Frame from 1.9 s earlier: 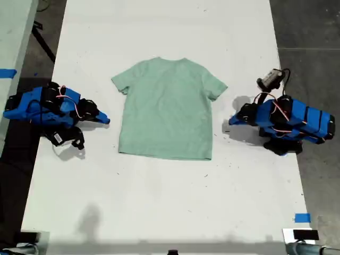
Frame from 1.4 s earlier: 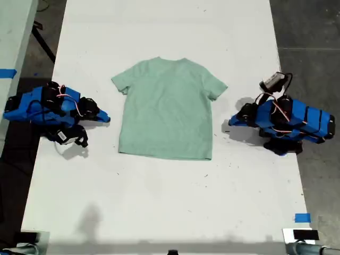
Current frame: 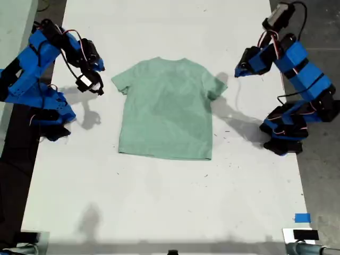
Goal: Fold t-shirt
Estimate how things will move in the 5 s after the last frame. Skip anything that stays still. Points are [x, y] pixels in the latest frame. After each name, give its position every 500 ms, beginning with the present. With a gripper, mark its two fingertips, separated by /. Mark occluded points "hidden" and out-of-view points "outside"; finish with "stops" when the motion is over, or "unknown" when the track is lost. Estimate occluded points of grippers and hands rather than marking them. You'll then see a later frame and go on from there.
mint green t-shirt: [167, 108] [167, 108] [167, 108] [167, 108] [173, 107] [175, 107] [172, 108] stops
robot's left gripper: [102, 70]/[102, 70] [101, 66]/[111, 63] [101, 67]/[112, 63] [101, 67]/[113, 64] [101, 67]/[113, 64] [101, 67]/[112, 64] [101, 67]/[112, 64] [101, 67]/[112, 65] [112, 70]/[124, 68] [123, 73]/[134, 72] [126, 76]/[133, 76]
robot's right gripper: [238, 74]/[238, 74] [239, 73]/[228, 68] [239, 80]/[225, 76] [232, 89]/[220, 87] [233, 86]/[233, 86] [222, 68]/[222, 68] [192, 77]/[191, 77] [192, 68]/[181, 65] [205, 67]/[196, 65] [209, 76]/[201, 75] [215, 77]/[209, 76]

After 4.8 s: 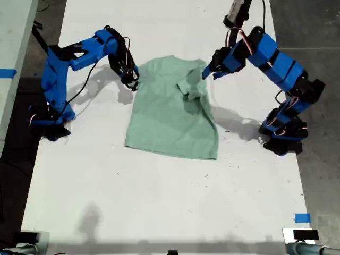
mint green t-shirt: [172, 108] [168, 106] [163, 103] [162, 103] [164, 105] [165, 105] [165, 105] [165, 105] [167, 105] [168, 105] [165, 104]
robot's left gripper: [125, 78]/[136, 78] [126, 75]/[126, 75] [124, 58]/[124, 58] [146, 59]/[146, 59] [162, 67]/[164, 67] [163, 57]/[171, 57] [142, 80]/[149, 82] [141, 85]/[147, 86] stops
robot's right gripper: [214, 77]/[207, 76] [216, 78]/[209, 77] [218, 80]/[212, 79] [223, 83]/[218, 81] [228, 87]/[222, 85] [228, 89]/[223, 88] [221, 103]/[210, 103] [214, 122]/[204, 123] [212, 129]/[208, 130] [211, 125]/[211, 125] [191, 121]/[191, 121]

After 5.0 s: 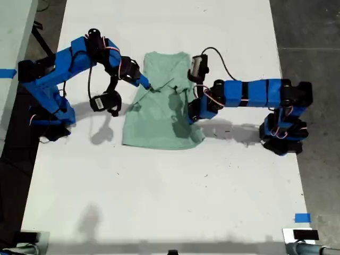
robot's left gripper: [140, 85]/[147, 87] [139, 86]/[146, 88] [132, 102]/[140, 104] [117, 121]/[125, 123] [121, 124]/[129, 126] [126, 124]/[126, 125] [122, 118]/[122, 118] [150, 125]/[150, 125] [163, 128]/[173, 132] [137, 107]/[148, 109] [104, 122]/[109, 122]
robot's right gripper: [191, 121]/[191, 121] [173, 120]/[164, 120] [184, 111]/[172, 111] [188, 114]/[177, 115] [188, 117]/[179, 117] [190, 118]/[180, 118] [191, 118]/[182, 118] [190, 118]/[182, 118] [193, 117]/[185, 117] [204, 118]/[197, 118] [228, 121]/[221, 119]

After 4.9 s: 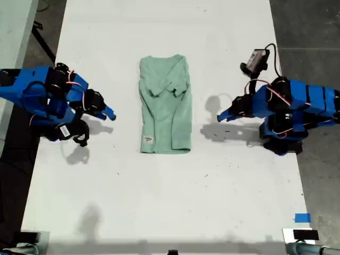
mint green t-shirt: [166, 105] [166, 105] [166, 105] [166, 105] [166, 105] [166, 106] [166, 108] [166, 104] [166, 99] [166, 96] [167, 95]
robot's left gripper: [108, 118]/[113, 118] [125, 137]/[132, 137] [142, 150]/[151, 151] [143, 152]/[152, 154] [143, 151]/[149, 152] [140, 152]/[141, 152] [139, 162]/[140, 162] [154, 99]/[155, 99] [149, 76]/[149, 76] [145, 60]/[157, 60] [115, 61]/[123, 59]
robot's right gripper: [225, 119]/[220, 118] [218, 129]/[205, 128] [202, 138]/[189, 138] [196, 142]/[182, 143] [192, 143]/[187, 144] [190, 148]/[189, 148] [187, 154]/[186, 154] [182, 104]/[181, 104] [181, 81]/[181, 81] [194, 72]/[183, 71] [228, 71]/[218, 69]

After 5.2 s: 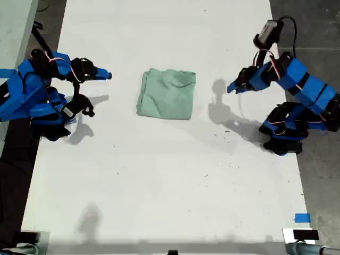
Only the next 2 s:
robot's left gripper: [107, 78]/[110, 78] [111, 106]/[111, 106] [108, 112]/[109, 112] stops
robot's right gripper: [236, 91]/[231, 89] [224, 110]/[224, 110] [180, 88]/[180, 88] [177, 75]/[177, 75] [186, 71]/[186, 71]

